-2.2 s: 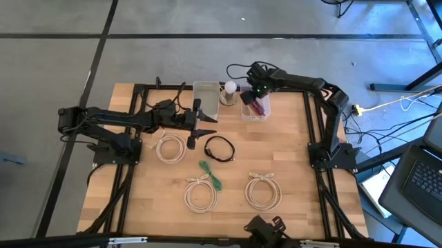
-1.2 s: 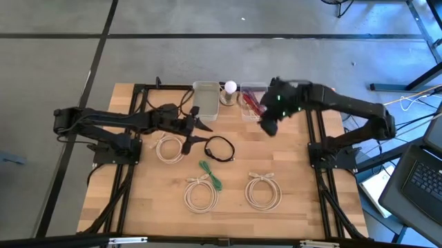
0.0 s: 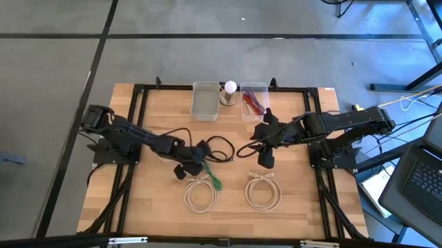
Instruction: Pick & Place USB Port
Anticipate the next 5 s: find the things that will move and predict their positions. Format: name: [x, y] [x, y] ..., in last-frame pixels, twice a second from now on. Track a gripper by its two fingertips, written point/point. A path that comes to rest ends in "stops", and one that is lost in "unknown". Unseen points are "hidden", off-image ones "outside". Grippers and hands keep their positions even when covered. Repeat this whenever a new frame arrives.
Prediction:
green bundled cable: [211, 176] [211, 176] [212, 176] [214, 173] [213, 158] [206, 141] [196, 134] [196, 134] [195, 134] [194, 131] [198, 124]
robot's left gripper: [206, 163]/[201, 167] [207, 167]/[202, 171] [210, 166]/[205, 169] [209, 166]/[208, 166] [206, 152]/[206, 152] [198, 128]/[198, 128] [200, 131]/[200, 131] stops
robot's right gripper: [250, 147]/[251, 139] [250, 147]/[251, 139] [250, 147]/[251, 139] [250, 147]/[251, 139] [252, 148]/[253, 140] [241, 142]/[242, 133] [215, 135]/[215, 126] [208, 137]/[209, 128] [200, 138]/[201, 128] [198, 132]/[198, 124] [203, 122]/[203, 122]

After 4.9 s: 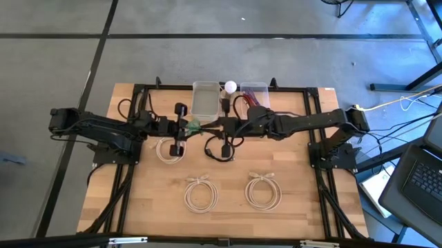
green bundled cable: [193, 128] [219, 108] [246, 88] [257, 77] [257, 80] [255, 89] [254, 98] [255, 101] stops
robot's left gripper: [201, 131]/[201, 132] [202, 132]/[202, 135] [206, 125]/[207, 134] [206, 134]/[206, 144] [206, 134]/[206, 144] [206, 135]/[206, 145] [206, 135]/[206, 145] [206, 135]/[206, 145] [206, 135]/[206, 145] [200, 144]/[199, 153] [181, 154]/[181, 161]
robot's right gripper: [199, 126]/[199, 125] [228, 109]/[228, 109] [255, 92]/[255, 92] [262, 81]/[262, 81] [258, 81]/[258, 81] [258, 92]/[258, 92] [255, 98]/[255, 98] [256, 101]/[256, 101] [252, 96]/[256, 93] [253, 92]/[257, 87] [261, 109]/[263, 103]

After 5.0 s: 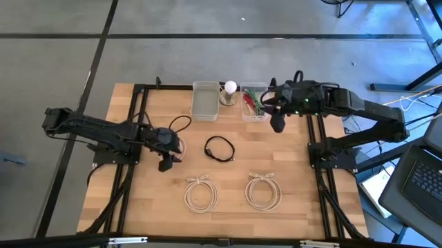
white coiled cable: [170, 148] [170, 148] [171, 150] [172, 152] [172, 152] [172, 152] [173, 152] [189, 129] [203, 108] [207, 96] [209, 90]
robot's left gripper: [181, 154]/[181, 161] [172, 150]/[173, 158] [169, 154]/[170, 161] [173, 158]/[174, 165] [174, 158]/[175, 165] [174, 161]/[176, 168] [175, 164]/[175, 165] [181, 147]/[181, 148] [204, 110]/[204, 111] [210, 98]/[210, 98] [211, 97]/[211, 97]
robot's right gripper: [261, 109]/[263, 103] [261, 109]/[264, 103] [261, 110]/[264, 104] [261, 111]/[264, 105] [261, 111]/[264, 105] [261, 114]/[264, 108] [262, 116]/[265, 110] [263, 115]/[266, 109] [262, 116]/[264, 110] [258, 118]/[261, 112] [263, 117]/[267, 111]

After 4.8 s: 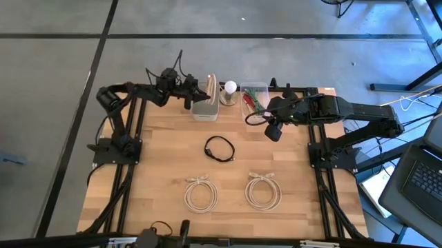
white coiled cable: [210, 90] [208, 91] [207, 92] [209, 93] [213, 96] [210, 98] [207, 100] stops
robot's left gripper: [211, 97]/[211, 97] [210, 100]/[210, 100] [208, 101]/[208, 102] [215, 105]/[215, 105] [215, 106]/[215, 106] [215, 107]/[215, 108] [216, 96]/[216, 101] [214, 114]/[211, 120] [207, 149]/[205, 156] [207, 153]/[205, 159] [213, 153]/[211, 159]

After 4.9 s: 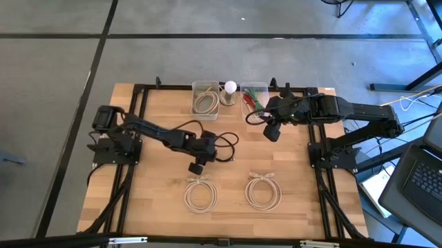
black coiled cable: [220, 149] [219, 147] [225, 127] [211, 87] [209, 91] [208, 90] [207, 95] [208, 98] stops
robot's left gripper: [213, 153]/[211, 159] [213, 153]/[211, 157] [217, 137]/[217, 138] [207, 99]/[207, 100] [206, 102]/[207, 103] [206, 101]/[207, 102] [204, 104]/[205, 105] [206, 106]/[208, 110] [209, 112]/[209, 118] [196, 171]/[194, 179] [195, 173]/[195, 181]
robot's right gripper: [260, 117]/[263, 111] [260, 118]/[263, 111] [262, 119]/[265, 113] [261, 126]/[263, 120] stops

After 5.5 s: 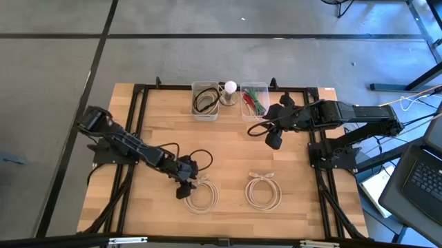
white coiled cable: [201, 194] [202, 198] [201, 171] [205, 110] [204, 94] [206, 92] [207, 92] [207, 95] stops
robot's left gripper: [196, 179]/[196, 188] [200, 181]/[199, 187] [204, 171]/[204, 173] [197, 101]/[198, 103] [196, 83]/[197, 84] [200, 84]/[201, 85] [200, 86]/[200, 87] [199, 85]/[201, 88] [202, 72]/[202, 76] [189, 115]/[187, 123] [188, 155]/[186, 164]
robot's right gripper: [260, 124]/[263, 118] [260, 125]/[263, 118] [260, 125]/[263, 119] [259, 125]/[262, 118] [255, 125]/[258, 119] [256, 127]/[258, 120] [256, 127]/[258, 121] [256, 127]/[258, 121] [258, 127]/[260, 121] [263, 129]/[265, 123] [265, 159]/[267, 153]

